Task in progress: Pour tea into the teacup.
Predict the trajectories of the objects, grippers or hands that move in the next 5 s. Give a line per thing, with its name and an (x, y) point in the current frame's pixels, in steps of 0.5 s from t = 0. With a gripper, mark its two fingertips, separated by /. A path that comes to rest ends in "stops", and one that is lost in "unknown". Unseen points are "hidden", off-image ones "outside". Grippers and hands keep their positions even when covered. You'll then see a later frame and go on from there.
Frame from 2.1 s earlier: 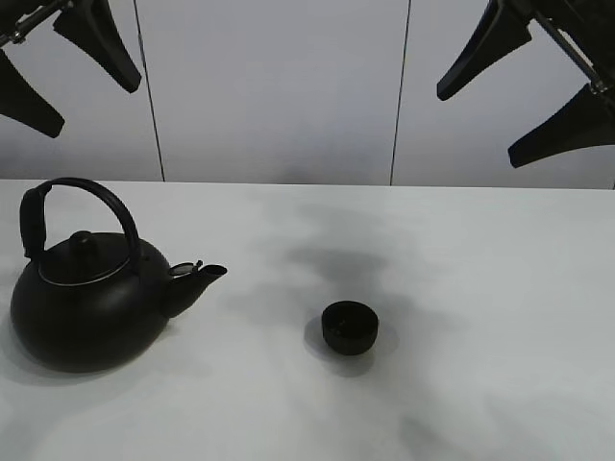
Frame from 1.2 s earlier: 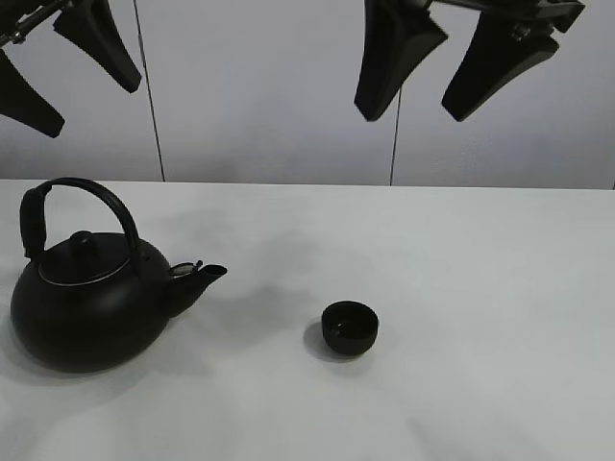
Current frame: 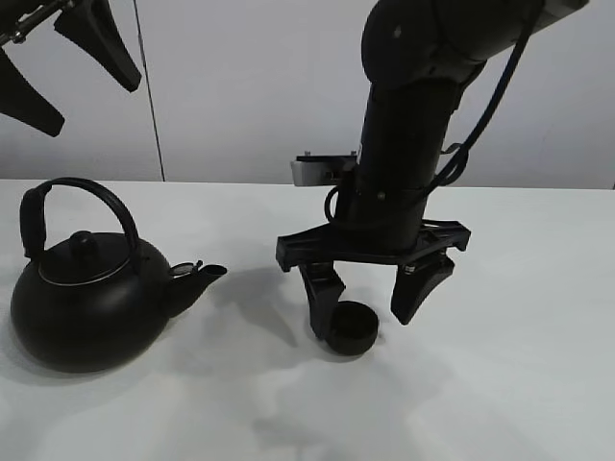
small black teacup: (350, 327) (353, 326) (343, 300) (292, 298) (264, 318) (270, 320) (278, 316) (278, 315) (276, 317) stops
right gripper: (320, 337)/(402, 322) (329, 349)/(389, 338) (317, 324)/(377, 314) (265, 326)/(326, 312) (239, 346)/(299, 331) (245, 346)/(304, 331) (252, 340)/(310, 329) (251, 339)/(310, 331) (248, 341)/(308, 333) (246, 336)/(315, 324) (316, 250)/(383, 238)

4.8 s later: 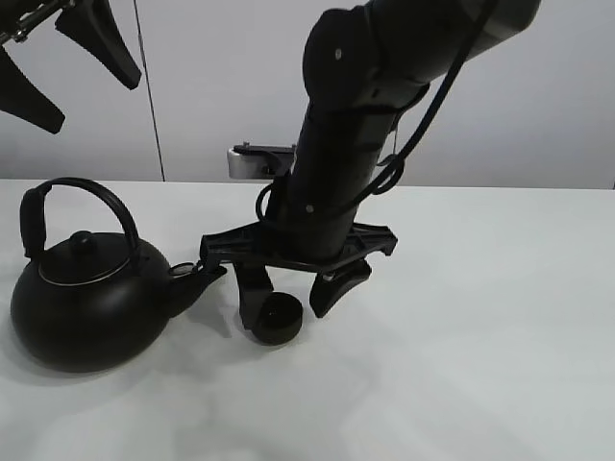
left gripper: (135, 86)/(59, 131) (135, 86)/(59, 131) (135, 86)/(59, 131) (135, 86)/(59, 131) (135, 86)/(59, 131) (135, 86)/(59, 131) (135, 86)/(59, 131) (135, 86)/(59, 131) (116, 93)/(38, 123) (88, 107)/(18, 127) (53, 128)/(10, 154)
right gripper: (248, 328)/(318, 316) (383, 172)/(448, 159) outside outside outside outside outside outside outside outside outside

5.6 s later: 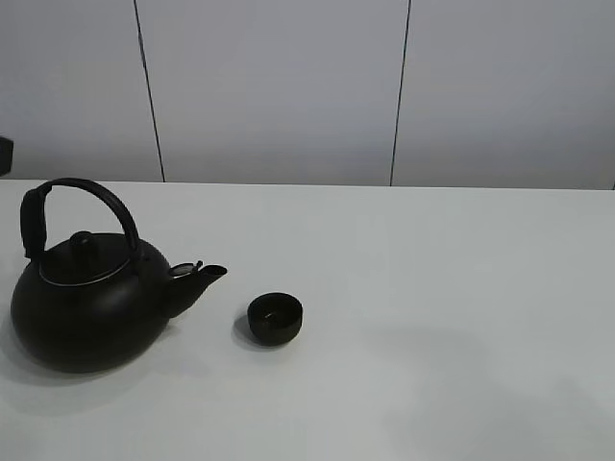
black teapot with arched handle: (97, 290) (98, 290) (99, 289) (100, 289) (100, 289) (100, 289) (89, 268) (78, 236) (100, 242) (122, 248) (138, 234)
left gripper: (12, 154)/(0, 186) (18, 197)/(7, 233) (34, 224)/(17, 261) (48, 244)/(26, 281) (57, 219)/(31, 252) (60, 221)/(51, 258) (43, 200)/(37, 240) (31, 162)/(24, 203) (58, 166)/(61, 207) (86, 170)/(97, 211) (107, 157)/(119, 202)

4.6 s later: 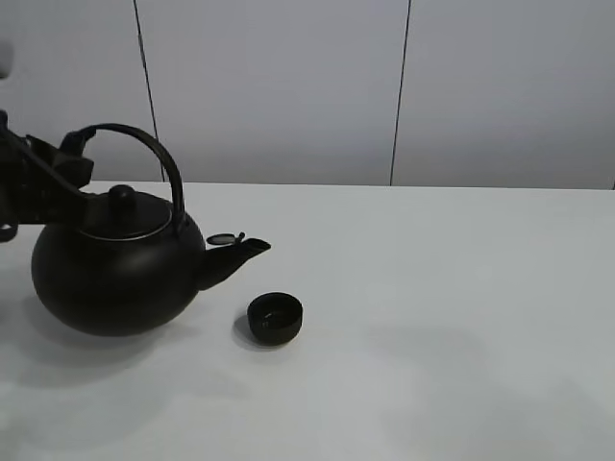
black teapot with arched handle: (126, 249) (141, 230) (141, 234) (139, 238) (136, 242) (134, 248) (136, 234) (106, 228) (71, 246) (61, 269) (51, 293)
left gripper: (91, 171)/(104, 211) (111, 153)/(122, 199) (117, 157)/(129, 206) (118, 158)/(129, 209) (118, 162)/(128, 214) (118, 168)/(127, 222) (109, 158)/(125, 200) (63, 158)/(82, 189) (22, 177)/(35, 208) (13, 202)/(20, 236) (4, 227)/(4, 264)

